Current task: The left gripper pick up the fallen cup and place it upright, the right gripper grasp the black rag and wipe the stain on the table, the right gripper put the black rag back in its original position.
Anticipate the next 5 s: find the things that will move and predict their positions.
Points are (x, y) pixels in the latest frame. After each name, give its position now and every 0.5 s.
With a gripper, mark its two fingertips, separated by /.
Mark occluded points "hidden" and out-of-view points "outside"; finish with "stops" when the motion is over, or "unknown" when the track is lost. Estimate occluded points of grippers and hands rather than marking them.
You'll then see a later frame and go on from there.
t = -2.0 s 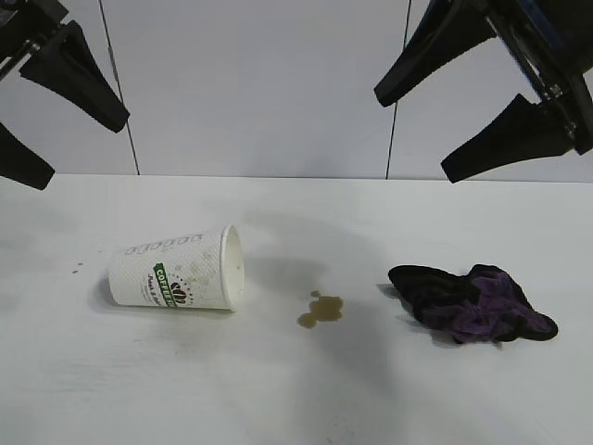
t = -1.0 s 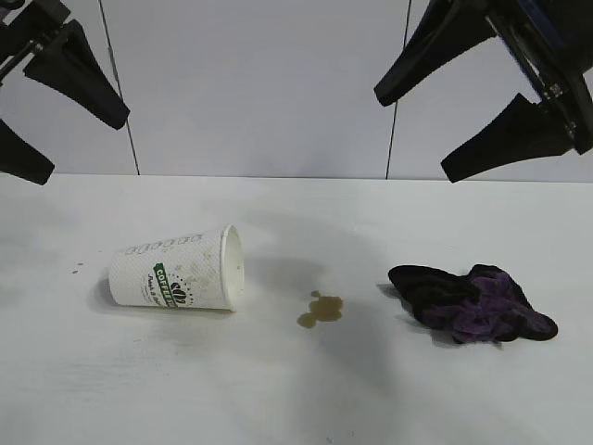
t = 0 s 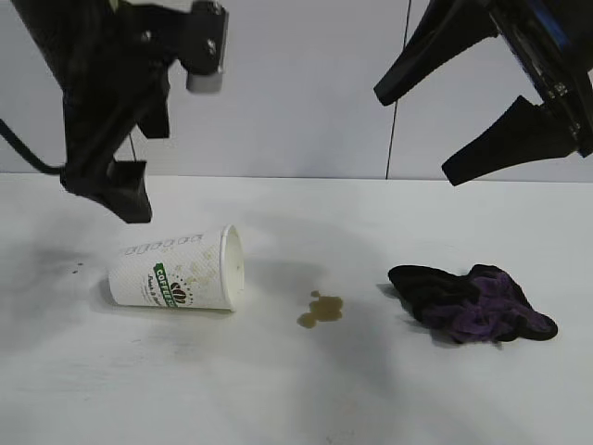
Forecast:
white paper coffee cup: (179, 270) (179, 270) (176, 266) (176, 262) (178, 254) (183, 152) (68, 57) (28, 116) (116, 195) (122, 221) (115, 228)
robot's left gripper: (158, 155)/(139, 208) (209, 231)/(186, 283) (219, 249)/(199, 299) (206, 245)/(196, 294) (209, 247)/(203, 283) (210, 132)/(223, 166) (38, 12)/(79, 24) outside/(43, 79) (117, 190)/(148, 198) (118, 209)/(150, 221) (102, 194)/(136, 207)
robot's right gripper: (398, 122)/(440, 169) (398, 121)/(439, 167) (398, 121)/(439, 167) (397, 120)/(438, 165) (397, 117)/(438, 161) stops

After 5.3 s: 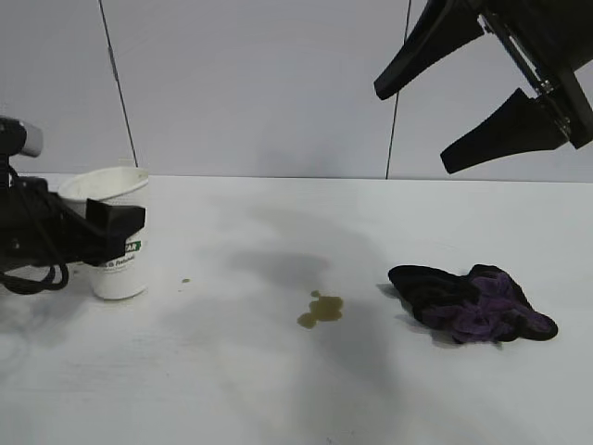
robot's left gripper: (107, 217)/(140, 229) (105, 224)/(145, 240) (81, 275)/(126, 303) outside/(17, 336) outside outside stops
robot's right gripper: (397, 114)/(437, 157) (397, 114)/(437, 157) (397, 113)/(437, 155) (397, 111)/(437, 153) (397, 110)/(437, 152) (397, 110)/(437, 152) (397, 111)/(437, 152) (397, 111)/(437, 152) (398, 112)/(439, 153) (404, 124)/(445, 162) (487, 219)/(537, 230)

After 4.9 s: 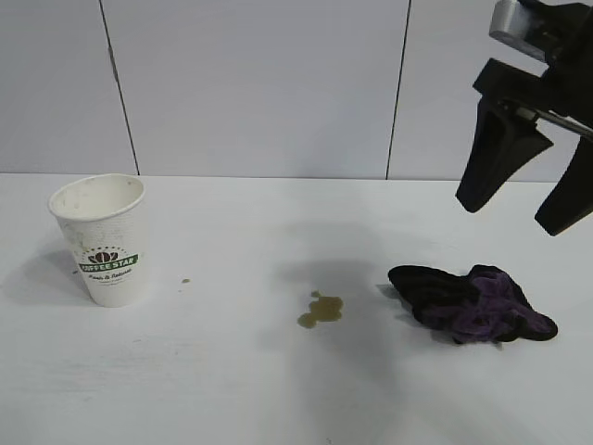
black and purple rag: (473, 303) (473, 303) (473, 303) (475, 303) (475, 300) (414, 278) (357, 280) (312, 296) (351, 301) (364, 314) (364, 329)
robot's right gripper: (483, 212)/(532, 226) (433, 275)/(477, 276) (440, 305)/(485, 302) (446, 292)/(481, 290) (461, 297)/(463, 297) (427, 244)/(429, 244) (286, 221)/(288, 221) (267, 312)/(269, 312) (365, 297)/(367, 296) (362, 332)/(364, 332) (300, 317)/(302, 317)

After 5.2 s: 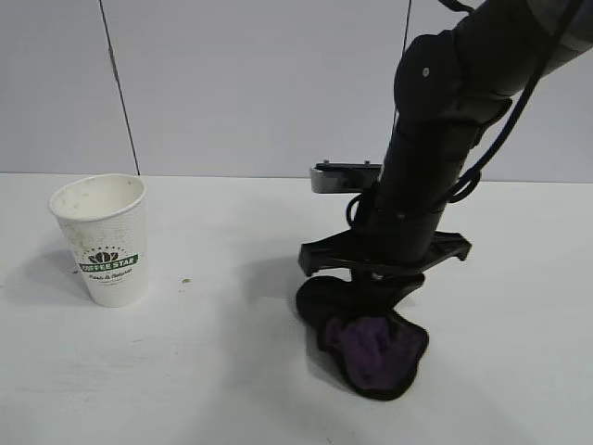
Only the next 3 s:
black and purple rag: (364, 336) (429, 317) stops
robot's right gripper: (367, 321)/(368, 321) (428, 298)/(433, 297) (404, 227)/(450, 224) outside outside stops

